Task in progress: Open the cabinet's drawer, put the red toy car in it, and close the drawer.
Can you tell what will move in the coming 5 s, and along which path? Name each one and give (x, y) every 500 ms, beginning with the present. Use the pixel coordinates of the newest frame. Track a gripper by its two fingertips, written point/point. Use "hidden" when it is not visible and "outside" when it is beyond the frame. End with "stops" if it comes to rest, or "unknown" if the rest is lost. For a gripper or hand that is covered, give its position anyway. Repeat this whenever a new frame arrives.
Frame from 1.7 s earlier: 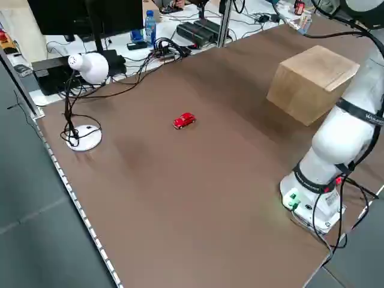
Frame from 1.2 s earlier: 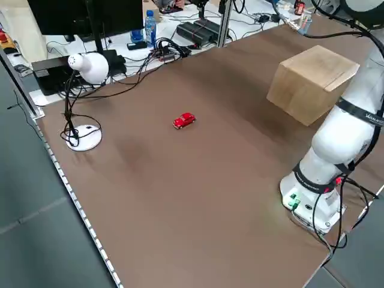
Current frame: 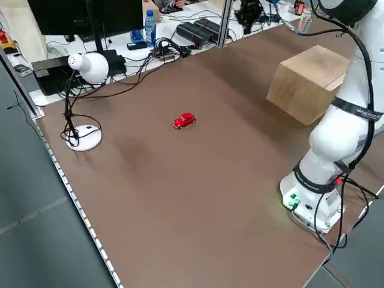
left gripper: (246, 35)/(248, 32) (266, 43)/(268, 41) (279, 50)/(281, 48) (285, 55)/(286, 54) (286, 57)/(288, 56) stops
right gripper: outside outside (298, 38)/(304, 36) (298, 44)/(306, 42) (296, 49)/(304, 46) (294, 52)/(302, 50) (293, 55)/(300, 52) (292, 57)/(299, 54) stops

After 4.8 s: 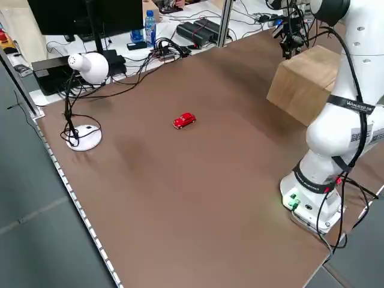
right gripper: (292, 59)/(299, 56) (293, 59)/(299, 56) (293, 59)/(298, 57) (294, 59)/(298, 57) (294, 59)/(298, 58) (294, 59)/(297, 58) (294, 59)/(297, 58) (293, 59)/(297, 58) (293, 59)/(297, 58) (292, 59)/(295, 57) (287, 57)/(291, 55)

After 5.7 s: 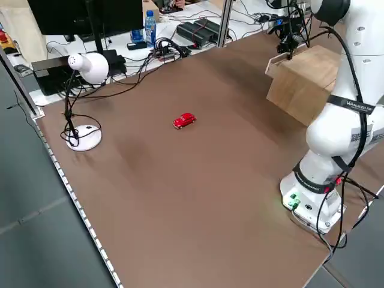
wooden drawer: (299, 69) (296, 67) (293, 65) stops
left gripper: (289, 59)/(290, 58) (289, 59)/(290, 58) (289, 59)/(290, 58) (289, 59)/(290, 58) (288, 58)/(290, 56) (283, 54)/(285, 53) (257, 47)/(260, 44) (233, 50)/(235, 45) (210, 70)/(208, 62) (188, 91)/(181, 79) (187, 107)/(180, 96)
right gripper: (281, 54)/(284, 52) (277, 52)/(281, 50) (275, 51)/(279, 49) (274, 50)/(278, 48) (272, 50)/(279, 48) (272, 48)/(281, 46) (276, 38)/(285, 35) (279, 32)/(287, 28) outside outside outside

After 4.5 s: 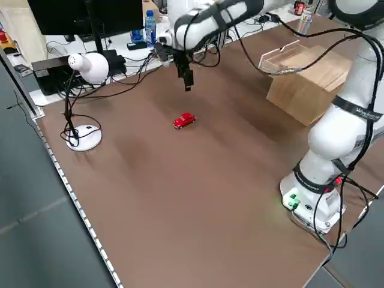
red toy car: (184, 121) (184, 121) (184, 121) (184, 121) (184, 121) (199, 105) (224, 80) (249, 55) (268, 48) (283, 53) (283, 55)
left gripper: (188, 91)/(181, 79) (187, 107)/(180, 96) (188, 116)/(180, 106) (188, 118)/(181, 110) (189, 121)/(183, 114) (204, 107)/(198, 101) (229, 81)/(223, 76) (254, 56)/(247, 51) (273, 49)/(267, 44) (289, 53)/(282, 49) (288, 56)/(281, 52)

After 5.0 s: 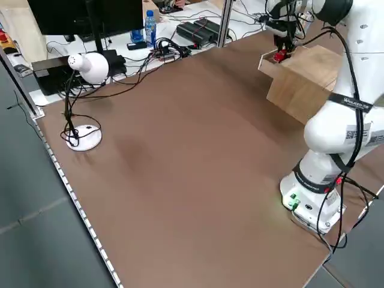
left gripper: (288, 56)/(281, 52) (288, 59)/(281, 54) (289, 61)/(281, 56) (291, 62)/(280, 56) (292, 62)/(279, 56) (285, 48)/(274, 41) (273, 37)/(265, 29) (254, 32)/(251, 23) (230, 21)/(228, 15) (219, 17)/(218, 11) (213, 14)/(211, 8)
right gripper: outside outside outside outside outside outside outside (290, 29)/(293, 28) (290, 35)/(293, 34) (291, 39)/(294, 38) (292, 43)/(295, 41)

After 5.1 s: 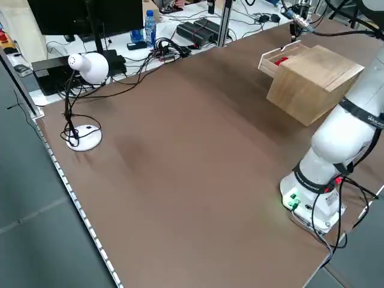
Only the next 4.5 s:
wooden drawer: (292, 64) (300, 69) hidden hidden hidden hidden hidden hidden hidden hidden
right gripper: (292, 43)/(295, 42) (299, 47)/(302, 45) (302, 48)/(305, 47) (305, 50)/(308, 48) (307, 50)/(310, 49) outside outside outside outside outside

